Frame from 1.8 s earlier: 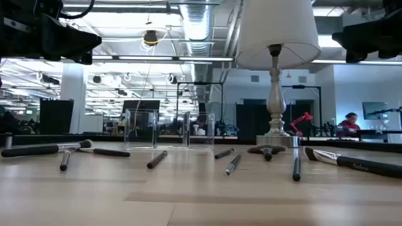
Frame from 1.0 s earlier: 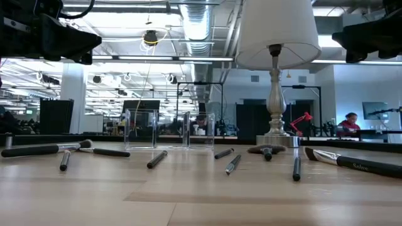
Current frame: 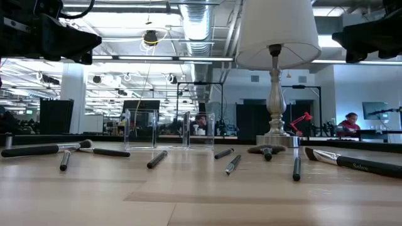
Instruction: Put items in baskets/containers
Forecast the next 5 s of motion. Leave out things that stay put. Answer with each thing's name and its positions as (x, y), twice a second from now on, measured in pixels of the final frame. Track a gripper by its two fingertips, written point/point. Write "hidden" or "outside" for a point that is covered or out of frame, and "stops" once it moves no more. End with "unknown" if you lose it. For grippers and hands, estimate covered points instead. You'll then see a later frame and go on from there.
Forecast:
robot's left gripper: (100, 41)/(98, 40) (100, 41)/(97, 40) (100, 41)/(98, 40) (100, 41)/(97, 40) (100, 41)/(98, 40) (100, 37)/(98, 36) (100, 32)/(97, 31) (113, 45)/(110, 41) (120, 25)/(118, 19) (140, 50)/(142, 47) (141, 69)/(143, 65)

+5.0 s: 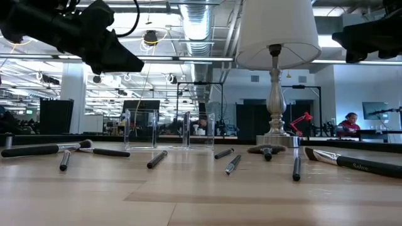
round-headed makeup brush: (46, 149) (46, 149) (46, 149) (48, 149) (49, 148) (49, 148) (78, 104) (108, 61) (143, 76) (148, 109) (148, 117)
robot's left gripper: (141, 69)/(143, 65) (130, 81)/(132, 76) (81, 129)/(83, 124) (70, 145)/(73, 142) (78, 147)/(82, 145) (83, 150)/(86, 149) (104, 121)/(104, 121) (128, 29)/(128, 29) (162, 50)/(162, 50) (167, 91)/(167, 91) (166, 90)/(167, 90)
robot's right gripper: (344, 30)/(334, 35) outside/(336, 10) outside/(334, 10) (337, 6)/(329, 16) (336, 7)/(330, 17) (336, 7)/(330, 17) (336, 8)/(330, 17) (336, 7)/(330, 17) (337, 3)/(330, 12) stops

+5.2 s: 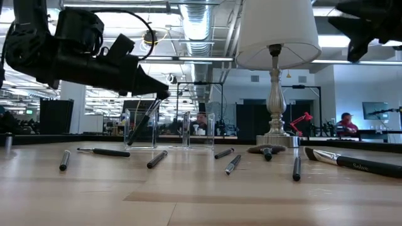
angled makeup brush: (354, 163) (354, 163) (354, 163) (354, 163) (354, 163) (354, 163) (354, 163) (354, 163) (355, 159) (354, 149) (250, 75)
robot's left gripper: (166, 87)/(168, 87) (157, 49)/(160, 44) (155, 49)/(158, 45) (155, 52)/(158, 48) (156, 53)/(158, 50) (155, 57)/(158, 54) (154, 59)/(157, 56) stops
robot's right gripper: (336, 7)/(329, 17) (312, 27)/(308, 39) (273, 47)/(274, 62) (233, 81)/(240, 99) (224, 38)/(231, 62) (228, 26)/(233, 44) (331, 55)/(344, 71) (319, 131)/(331, 137) (311, 160)/(322, 162) (321, 161)/(323, 161) (216, 49)/(218, 50)

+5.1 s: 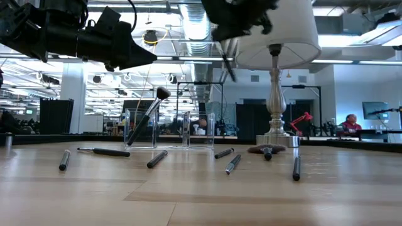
angled makeup brush: (224, 57) (195, 94) (192, 115) (193, 119) (194, 122) stops
robot's right gripper: (211, 41)/(213, 42) (187, 74)/(188, 75) (187, 89)/(190, 90) (184, 80)/(189, 82) (242, 110)/(250, 113) (263, 131)/(270, 132) (257, 133)/(262, 133) (257, 135)/(268, 137) (250, 128)/(269, 131) (255, 130)/(273, 134) (253, 160)/(270, 161)

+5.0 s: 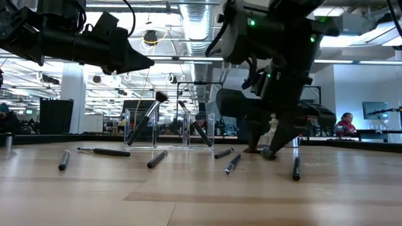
fan makeup brush: (263, 151) (261, 150) (259, 149) (256, 149) (256, 146) (260, 125) (245, 68) (215, 53) (200, 40) (186, 26) (175, 15)
robot's left gripper: (150, 65)/(153, 63) (150, 65)/(153, 63) (150, 65)/(153, 63) (150, 65)/(153, 63) (150, 65)/(153, 63) (150, 65)/(153, 63) (151, 64)/(154, 61) (156, 54)/(155, 47) (155, 30)/(152, 20) (154, 22)/(151, 12) (153, 17)/(150, 7)
robot's right gripper: (253, 160)/(270, 161) (256, 158)/(265, 158) (249, 159)/(263, 159) (248, 159)/(260, 157) (249, 159)/(257, 158) (248, 120)/(251, 120) (238, 77)/(241, 77) (194, 40)/(197, 41) (176, 16)/(178, 19) (168, 3)/(170, 6) (165, 11)/(166, 14)

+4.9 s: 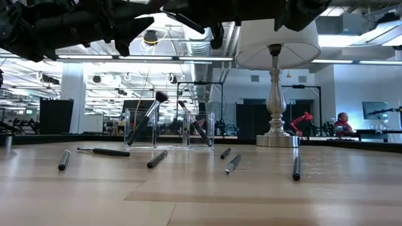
fan makeup brush: (175, 15) (175, 16) (175, 17) (176, 23) (174, 46) (166, 79) (161, 100) (163, 113) stops
robot's left gripper: (153, 18)/(150, 8) (156, 7)/outside (166, 9)/(164, 1) (166, 9)/(166, 9) (169, 37)/(169, 37) (167, 64)/(167, 64) (162, 88)/(162, 88) (162, 88)/(163, 88) (159, 55)/(160, 52) stops
robot's right gripper: (165, 10)/(167, 13) (165, 13)/(167, 17) (164, 13)/(166, 16) (164, 16)/(166, 20) (170, 43)/(179, 50) (190, 43)/(203, 51) (182, 47)/(192, 56) (182, 44)/(192, 56) (197, 89)/(212, 98) (213, 124)/(231, 129) (217, 148)/(234, 151)

